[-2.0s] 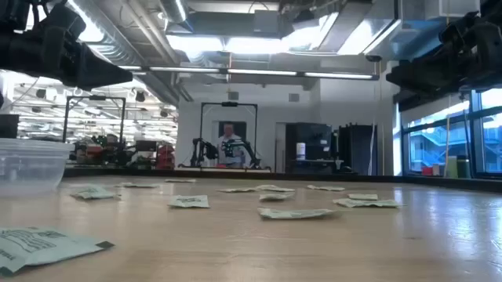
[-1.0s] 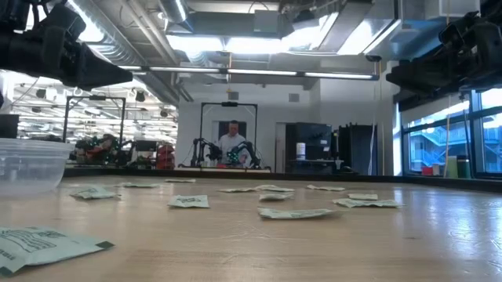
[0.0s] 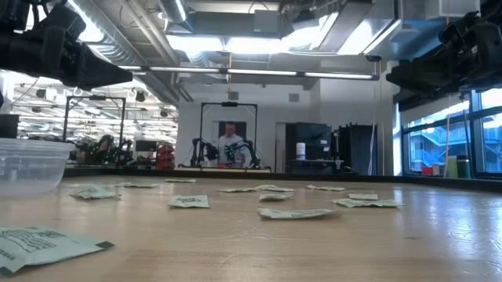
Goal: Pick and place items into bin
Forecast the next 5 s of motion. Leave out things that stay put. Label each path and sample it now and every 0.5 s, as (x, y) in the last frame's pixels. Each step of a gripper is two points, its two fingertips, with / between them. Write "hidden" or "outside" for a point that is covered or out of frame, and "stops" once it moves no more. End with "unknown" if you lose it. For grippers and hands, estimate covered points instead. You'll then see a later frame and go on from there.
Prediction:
robot's left gripper: (131, 79)/(131, 78) (131, 79)/(131, 78) (131, 79)/(131, 78) (131, 79)/(131, 78) (131, 79)/(131, 78) (131, 79)/(131, 78) (131, 79)/(131, 78) (131, 79)/(131, 78) (132, 76)/(131, 74) (131, 70)/(128, 67) (152, 87)/(153, 83)
robot's right gripper: (389, 65)/(385, 71) (389, 65)/(385, 71) (389, 65)/(385, 71) (389, 65)/(385, 71) (389, 65)/(385, 71) (389, 65)/(385, 71) (389, 65)/(385, 71) (389, 65)/(385, 71) (389, 64)/(385, 72) (389, 63)/(385, 71) (390, 50)/(385, 58)

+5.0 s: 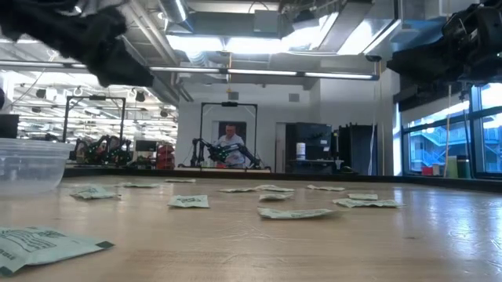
pale green sweetener packet: (180, 181) (180, 181) (180, 181) (179, 175) (177, 165) (157, 120) (91, 99) (42, 132) (17, 172) (16, 183) (16, 183)
robot's left gripper: (152, 87)/(153, 83) (178, 141)/(178, 140) (185, 171)/(186, 172) (183, 181)/(183, 181) (178, 178)/(178, 178) (171, 112)/(171, 112) (92, 102)/(92, 102) (45, 130)/(45, 130) (30, 145)/(30, 144) (76, 109)/(73, 104) (147, 110)/(144, 108)
robot's right gripper: (390, 50)/(385, 58) (390, 51)/(385, 58) (389, 60)/(385, 67) (389, 59)/(384, 67) (389, 59)/(384, 67) (389, 59)/(385, 67) (389, 60)/(385, 68) (389, 60)/(385, 68) (389, 60)/(385, 68) (389, 61)/(385, 68) (389, 57)/(385, 61)

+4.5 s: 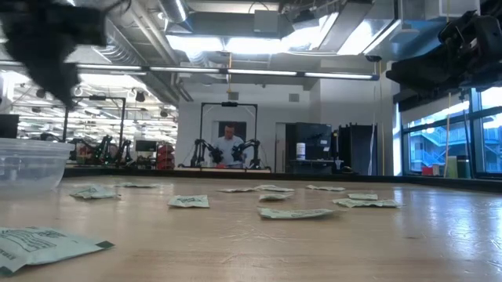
pale green sweetener packet: (138, 185) (137, 185) (137, 185) (136, 185) (134, 183) (147, 129) (85, 106) (31, 139) (11, 168) (12, 175) (14, 179)
robot's left gripper: (76, 109)/(73, 104) (147, 110)/(144, 108) (147, 162)/(145, 163) (136, 186)/(135, 187) (135, 183)/(135, 183) (150, 131)/(150, 131) (92, 97)/(92, 97) (26, 135)/(26, 135) (17, 154)/(17, 154) (19, 154)/(19, 154) (48, 125)/(46, 121)

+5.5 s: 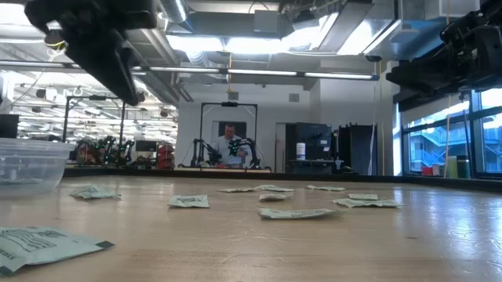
pale green sweetener packet: (94, 193) (94, 193) (91, 193) (89, 190) (92, 137) (52, 109) (17, 141) (16, 172) (20, 176) stops
robot's left gripper: (135, 104)/(130, 102) (115, 166)/(103, 166) (100, 193)/(86, 194) (96, 194)/(91, 195) (112, 133)/(111, 133) (42, 99)/(41, 98) (14, 142)/(13, 141) (26, 145)/(23, 143) (137, 73)/(133, 69) (153, 62)/(150, 59) (154, 60)/(151, 56)
robot's right gripper: (389, 65)/(385, 71) (389, 65)/(385, 71) (389, 65)/(385, 71) (389, 65)/(385, 71) (389, 66)/(385, 71) (389, 65)/(385, 71) (389, 66)/(385, 71) (389, 66)/(385, 71) (390, 48)/(385, 55) (391, 35)/(386, 43) (360, 68)/(356, 74)

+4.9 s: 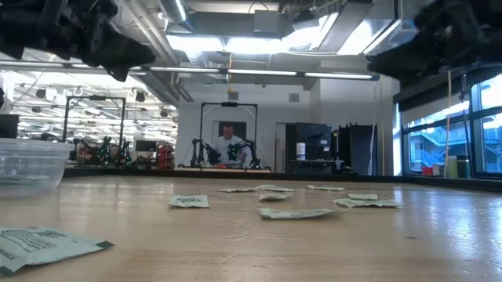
pale green sweetener packet: (366, 203) (366, 203) (366, 203) (366, 203) (363, 202) (360, 201) (366, 164) hidden hidden hidden hidden
robot's left gripper: (154, 58)/(151, 54) (158, 68)/(156, 65) (157, 76)/(156, 73) (156, 80)/(155, 78) stops
robot's right gripper: (368, 54)/(365, 61) (340, 130)/(339, 136) (345, 166)/(339, 167) (375, 170)/(364, 172) (377, 203)/(368, 200) (377, 207)/(374, 206) (375, 181)/(375, 181) (463, 110)/(463, 110) outside outside outside

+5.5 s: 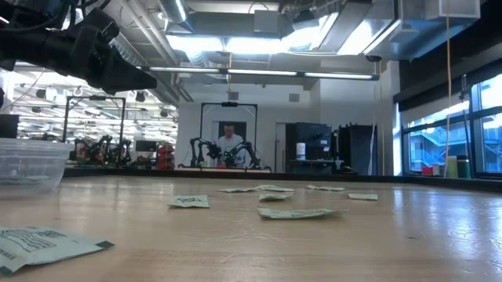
robot's left gripper: (156, 85)/(155, 83) (156, 85)/(155, 84) (156, 86)/(155, 84) (152, 96)/(151, 94) stops
robot's right gripper: outside outside (403, 94)/(404, 99) (371, 158)/(370, 159) (363, 183)/(364, 183) (368, 198)/(368, 198) (369, 199)/(369, 199) (361, 194)/(361, 194) stops

